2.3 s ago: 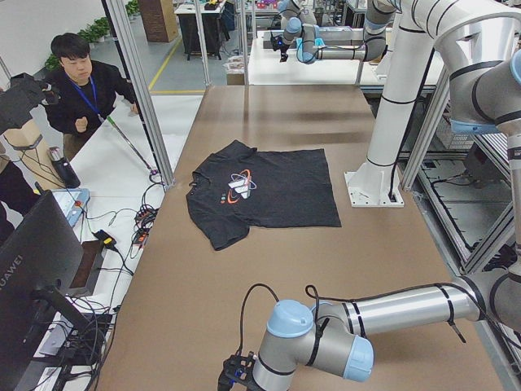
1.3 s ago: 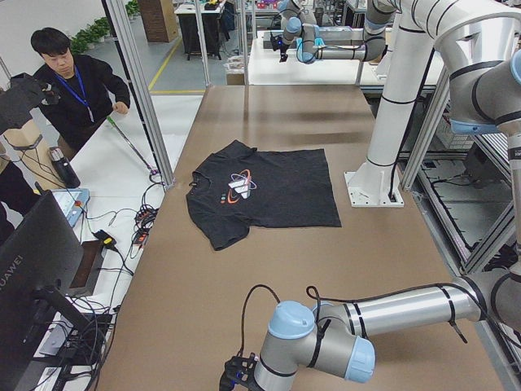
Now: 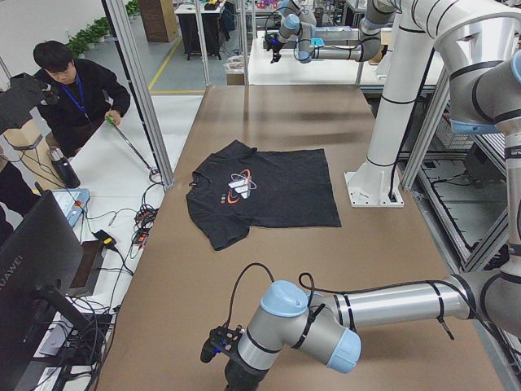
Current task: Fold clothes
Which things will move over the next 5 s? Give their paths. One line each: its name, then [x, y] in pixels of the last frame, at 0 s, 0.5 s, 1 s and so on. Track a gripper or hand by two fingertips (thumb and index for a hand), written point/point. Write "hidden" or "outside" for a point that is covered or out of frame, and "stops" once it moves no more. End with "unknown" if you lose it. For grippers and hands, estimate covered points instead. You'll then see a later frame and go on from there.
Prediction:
left gripper: outside [186, 389]/[195, 389] [180, 341]/[188, 343] [176, 285]/[182, 290] [191, 265]/[197, 269] [200, 254]/[205, 256] [204, 250]/[208, 253] [206, 245]/[209, 247] [207, 235]/[210, 237] [210, 222]/[213, 224] [217, 207]/[219, 209]
right gripper: [271, 63]/[277, 62] [268, 65]/[273, 65] [256, 83]/[260, 82] [243, 104]/[247, 101] [243, 118]/[247, 115] [243, 125]/[247, 122] stops

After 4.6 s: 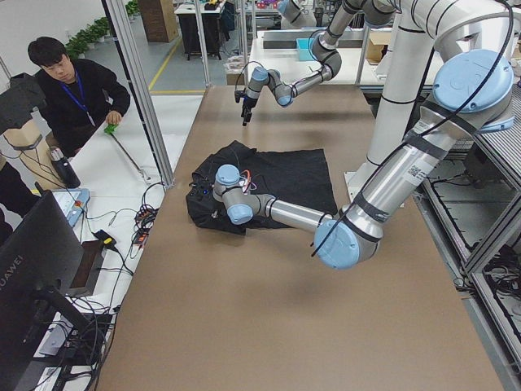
left gripper: [212, 216]/[215, 218] [219, 204]/[221, 206] [225, 192]/[227, 194] [229, 185]/[232, 187] [229, 186]/[233, 189] [229, 187]/[233, 189] [229, 187]/[233, 189] [229, 187]/[234, 189] [229, 187]/[234, 189] [228, 188]/[233, 190] [226, 191]/[230, 194]
right gripper: [243, 125]/[247, 123] [244, 126]/[248, 123] [244, 126]/[248, 124] [244, 127]/[248, 124] [243, 128]/[247, 125] [240, 132]/[244, 130] [236, 138]/[240, 136] [233, 143]/[236, 141] [233, 142]/[236, 141] [233, 145]/[236, 145] [235, 152]/[237, 153]
hand on the left: [79, 149]/[77, 153] [79, 149]/[77, 153] [79, 149]/[77, 153] [79, 149]/[77, 153] [79, 149]/[77, 153] [79, 149]/[77, 153] [79, 149]/[77, 153] [79, 149]/[77, 153] [79, 149]/[77, 153] [75, 139]/[74, 142] [67, 115]/[68, 116]

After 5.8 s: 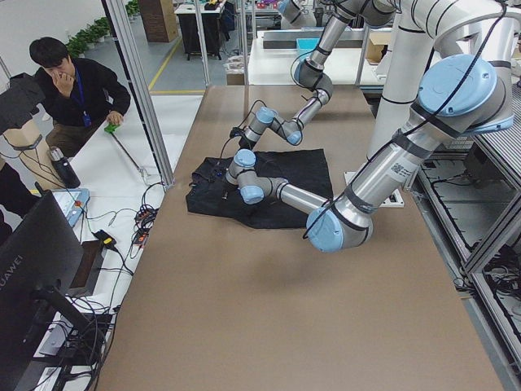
left gripper: [222, 197]/[226, 200] [230, 199]/[234, 201] [255, 207]/[259, 210] [291, 220]/[296, 222] [314, 225]/[319, 228] [336, 230]/[342, 234] [345, 232]/[351, 236] [342, 230]/[347, 233] [338, 228]/[343, 231] [337, 224]/[341, 227] [336, 221]/[339, 224]
right gripper: [237, 165]/[239, 165] [243, 158]/[247, 158] [264, 153]/[268, 153] [293, 150]/[297, 149] [304, 148]/[308, 148] [315, 147]/[320, 146] stops
hand on the left: [54, 77]/[59, 72] [54, 75]/[59, 71] [55, 74]/[60, 69] [57, 74]/[61, 68] [60, 77]/[65, 72] [64, 79]/[68, 76] [65, 91]/[69, 91] [65, 111]/[66, 114] [64, 127]/[63, 133] [59, 124]/[56, 129] [54, 121]/[50, 126]
hand on the right: [108, 120]/[114, 125] [108, 120]/[114, 125] [108, 119]/[114, 124] [107, 119]/[113, 123] [107, 119]/[113, 123] [107, 118]/[113, 122] [107, 118]/[113, 122] [106, 118]/[112, 122] [105, 118]/[111, 121] [102, 115]/[107, 119] [99, 113]/[103, 116]

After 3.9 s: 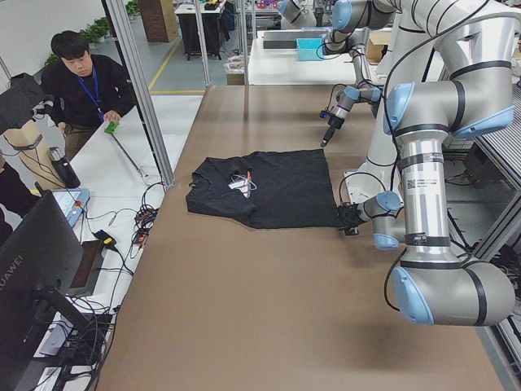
black printed t-shirt: [265, 189] [265, 189] [265, 189] [265, 189] [265, 189] [264, 189] [260, 187] [255, 185] [271, 186] [289, 187] [296, 188]
dark smartphone: hidden hidden hidden [54, 123] [71, 120] [85, 118] [85, 116] [85, 115] [82, 118] [78, 121] [73, 123]
left gripper: [339, 228]/[344, 231] [338, 225]/[342, 228] [336, 222]/[340, 225] [335, 219]/[338, 222] [335, 219]/[338, 222] [332, 216]/[334, 218] [317, 201]/[320, 202] [302, 186]/[305, 187] [320, 178]/[323, 180] [344, 172]/[346, 173] [342, 172]/[344, 174]
right gripper: [321, 147]/[325, 147] [320, 147]/[324, 147] [320, 148]/[323, 148] [319, 148]/[322, 148] [320, 148]/[323, 148] [318, 145]/[320, 145] [305, 134]/[307, 134] [292, 124]/[295, 124] [312, 121]/[314, 121] [336, 119]/[338, 119] [339, 119]/[341, 119]
hand on the left: [64, 127]/[64, 134] [59, 124]/[57, 130] [55, 121]/[51, 126] [53, 119]/[48, 123] [72, 116]/[66, 122] [86, 115]/[80, 120] [86, 113]/[81, 119] [87, 112]/[82, 118] [84, 113]/[79, 121] [81, 114]/[75, 124] [76, 116]/[70, 126]
hand on the right: [105, 118]/[112, 121] [102, 116]/[108, 119] [100, 113]/[104, 117] [97, 111]/[99, 115] [93, 113]/[92, 117] [90, 114]/[86, 119] stops

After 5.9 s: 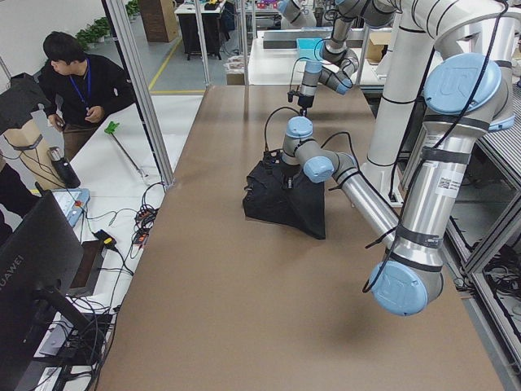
black printed t-shirt: [287, 192] [285, 194] [283, 196] [281, 198] [281, 198] [281, 198] [281, 198] [280, 198] [278, 198] [276, 198] [269, 196]
left gripper: [288, 187]/[291, 188] [272, 198]/[276, 200] [257, 209]/[261, 211] [241, 220]/[246, 222] [254, 230]/[260, 232] [270, 240]/[277, 242] [292, 244]/[298, 245] [298, 245]/[303, 247] [292, 246]/[297, 247] [286, 246]/[290, 248] [255, 236]/[259, 238]
right gripper: [301, 121]/[304, 121] [292, 129]/[295, 128] [282, 137]/[286, 136] [273, 145]/[277, 143] stops
hand on the right: [89, 112]/[85, 119] [85, 97]/[82, 99] [81, 82]/[78, 79] [77, 67]/[74, 60] [77, 66]/[73, 57] [77, 66]/[72, 57] [77, 67]/[73, 59] [76, 68]/[72, 61] stops

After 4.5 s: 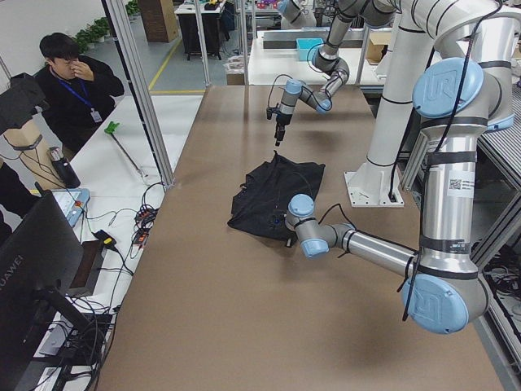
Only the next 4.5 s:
black printed t-shirt: [276, 198] [268, 196] [261, 195] [255, 196] [249, 197] [245, 198] [245, 198] [245, 198] [249, 196] [257, 191]
left gripper: [286, 246]/[290, 248] [254, 236]/[257, 238] [222, 226]/[225, 228] [204, 221]/[208, 223] [188, 217]/[193, 219] [177, 214]/[183, 216] [178, 216]/[184, 218] stops
right gripper: [275, 146]/[279, 143] [275, 146]/[279, 144] [275, 146]/[279, 144] [275, 151]/[279, 150] [275, 156]/[279, 156] [275, 163]/[279, 163] [277, 170]/[281, 169] [281, 171]/[284, 170] [287, 169]/[291, 169] [296, 165]/[299, 165]
hand on the right: [72, 68]/[68, 64] [74, 66]/[70, 62] [75, 65]/[71, 60] [80, 85]/[77, 84] [86, 109]/[84, 113] [92, 125]/[90, 132] [94, 117]/[92, 125] stops

